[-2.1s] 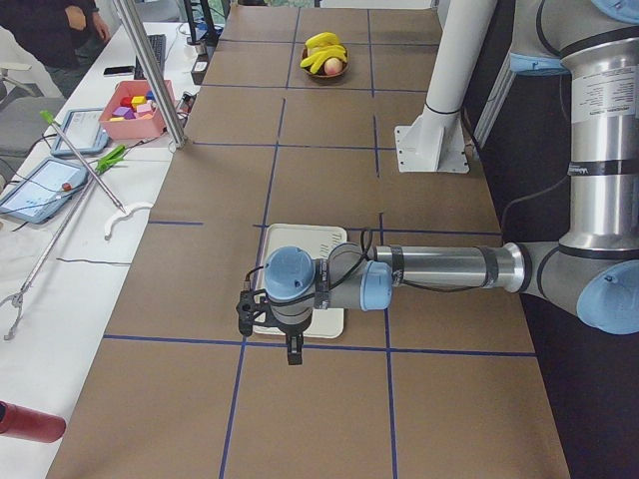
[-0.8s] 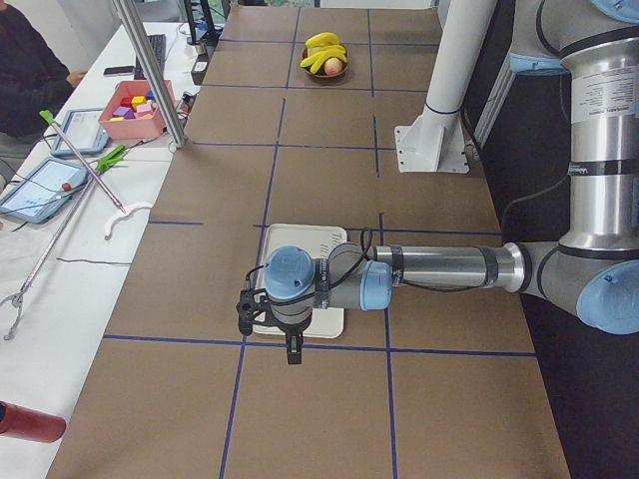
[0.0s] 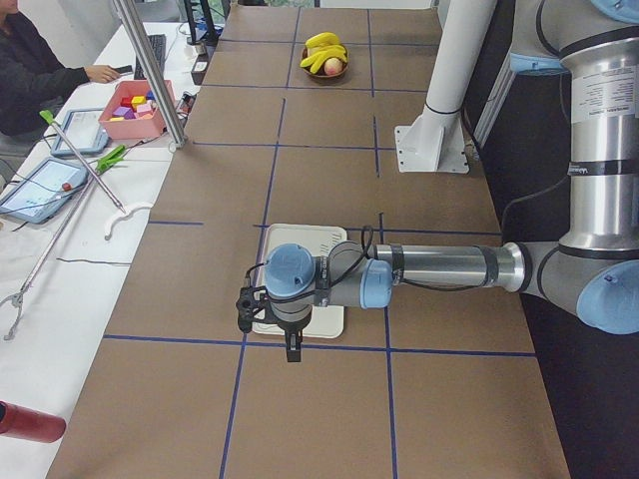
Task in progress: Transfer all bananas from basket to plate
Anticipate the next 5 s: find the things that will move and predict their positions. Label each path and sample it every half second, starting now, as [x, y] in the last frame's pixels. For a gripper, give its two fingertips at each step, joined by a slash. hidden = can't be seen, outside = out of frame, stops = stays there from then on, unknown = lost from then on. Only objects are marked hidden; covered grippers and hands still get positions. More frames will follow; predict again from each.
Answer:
yellow banana: [323, 40] [323, 40] [323, 40] [323, 40] [323, 40] [322, 40] [322, 39] [321, 38] [320, 37] [311, 32] [301, 28]
robot's left gripper: [295, 352]/[295, 314] [292, 348]/[293, 310] [292, 350]/[292, 312] [291, 349]/[292, 311] [291, 348]/[292, 311] [291, 347]/[291, 309] [291, 346]/[291, 309] [290, 346]/[291, 308] [290, 346]/[291, 308] [291, 341]/[291, 303] [289, 327]/[288, 289]
robot's right gripper: outside outside [319, 14]/[315, 8] [329, 25]/[323, 18] [334, 34]/[328, 27] [334, 39]/[328, 31] [333, 41]/[328, 34] [332, 41]/[328, 36] [331, 36]/[329, 33] [328, 15]/[326, 11] [311, 11]/[310, 9]

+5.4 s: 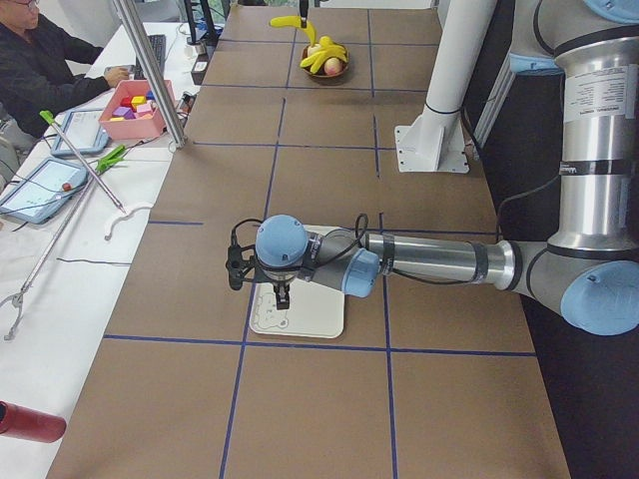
yellow banana: [295, 25] [305, 48] [316, 72] [327, 95] [333, 99] [336, 100] [337, 101] [338, 101] [337, 103] [316, 126] [297, 154]
robot's left gripper: [281, 297]/[278, 261] [272, 247]/[269, 214] [269, 223]/[269, 192] [276, 180]/[273, 150] [303, 124]/[295, 98] [315, 109]/[308, 83] [323, 107]/[316, 82] [322, 100]/[319, 88] [321, 99]/[319, 89] [309, 110]/[306, 100] [280, 159]/[277, 149]
robot's right gripper: [303, 28]/[304, 27] [314, 66]/[314, 65] [334, 92]/[333, 92] [338, 100]/[337, 100] [342, 102]/[341, 102] [344, 103]/[343, 103] [345, 103]/[344, 103] [345, 103]/[344, 103] [346, 100]/[344, 101] [346, 92]/[344, 95] [326, 70]/[326, 73]

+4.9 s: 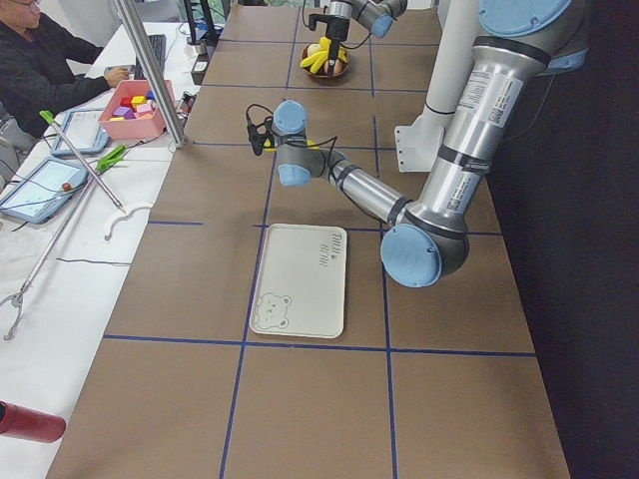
yellow banana: [297, 148] [300, 208] [304, 269] [302, 288] [299, 293] stops
robot's left gripper: [281, 150]/[279, 140] [284, 239]/[283, 228] [288, 281]/[288, 271] [289, 290]/[289, 276] [290, 294]/[290, 266] [292, 283]/[290, 254] [293, 263]/[292, 234] stops
robot's right gripper: [329, 72]/[328, 76] [309, 64]/[310, 63] [305, 64]/[304, 57] [304, 63]/[303, 56] [305, 61]/[303, 54] [306, 48]/[303, 40] [316, 37]/[312, 29] [328, 38]/[324, 31] [330, 41]/[327, 34] [334, 47]/[330, 41] [335, 52]/[331, 45]

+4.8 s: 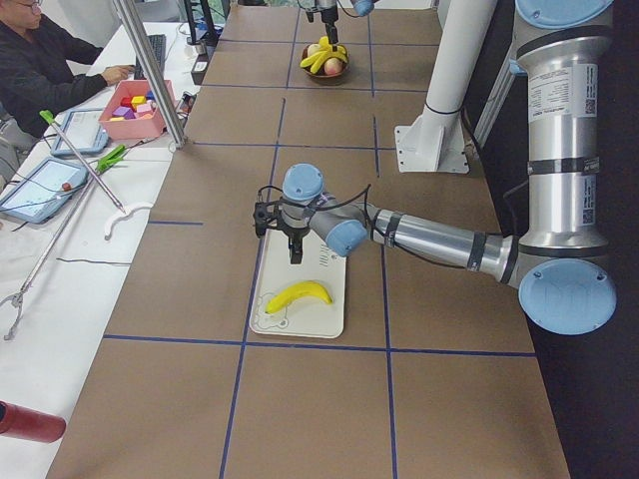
yellow banana: [327, 58] [327, 58] [327, 58] [323, 53] [319, 48] [315, 43] [319, 59] [324, 77] [327, 85] [329, 92] [329, 95]
robot's left gripper: [293, 259]/[292, 230] [293, 258]/[291, 229] [293, 258]/[291, 229] [293, 253]/[292, 224] [292, 242]/[291, 213] [286, 199]/[282, 169] [296, 149]/[287, 121] [308, 113]/[297, 88] [315, 108]/[305, 84] [322, 104]/[312, 80] [319, 102]/[310, 81]
robot's right gripper: [335, 50]/[331, 43] [336, 55]/[332, 48] [336, 55]/[333, 49] [335, 55]/[333, 52] [334, 50]/[332, 47] [327, 43]/[325, 40] [317, 53]/[318, 51] [328, 79]/[329, 78] [338, 92]/[338, 90] [341, 96]/[341, 94] [341, 96]/[341, 94]

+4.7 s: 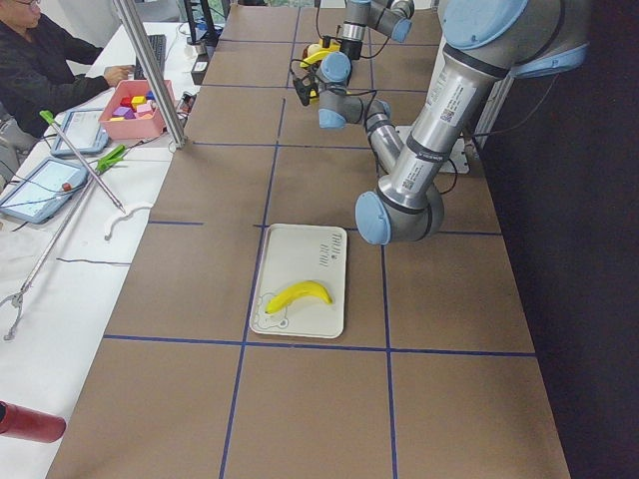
yellow banana: [329, 95] [329, 95] [325, 112] [319, 131] [314, 150] [310, 191] [307, 237] [306, 252] [304, 266] [304, 272] [304, 272]
robot's left gripper: [322, 103]/[311, 79] [318, 101]/[311, 85] [316, 99]/[312, 91] [311, 105]/[307, 97] [299, 144]/[297, 137] [294, 198]/[292, 190] [293, 242]/[292, 235] [292, 261]/[291, 253] [292, 259]/[287, 237] [284, 232]/[279, 211] [287, 213]/[280, 192]
robot's right gripper: [341, 96]/[341, 94] [342, 96]/[342, 94] [342, 95]/[342, 92] [345, 87]/[344, 85] [332, 63]/[333, 62] [321, 52]/[320, 47] [316, 53]/[314, 45] [315, 54]/[313, 46] [316, 52]/[314, 44] [322, 43]/[319, 34] [331, 37]/[328, 29]

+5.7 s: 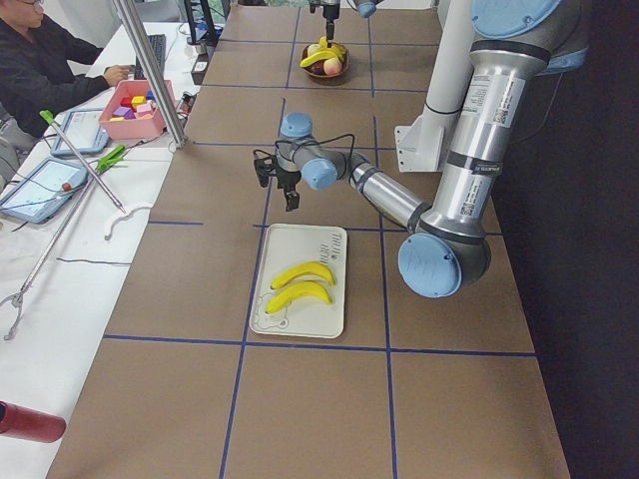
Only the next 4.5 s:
yellow banana: [319, 57] [320, 56] [321, 54] [318, 46] [312, 35] [311, 40] [314, 62] [317, 83] [320, 98] [320, 101]
robot's left gripper: [288, 210]/[281, 189] [289, 208]/[281, 187] [289, 208]/[281, 187] [289, 208]/[281, 187] [289, 206]/[281, 185] [290, 191]/[281, 170] [298, 157]/[288, 133] [308, 125]/[296, 102] [308, 115]/[296, 93] [311, 113]/[300, 92]
robot's right gripper: [329, 46]/[328, 40] [330, 50]/[329, 44] [330, 51]/[329, 48] [328, 48]/[328, 46] [322, 30]/[321, 29] [307, 37]/[307, 37] [306, 67]/[306, 67] [317, 88]/[317, 88] [324, 99]/[323, 100] [325, 101]/[325, 102]

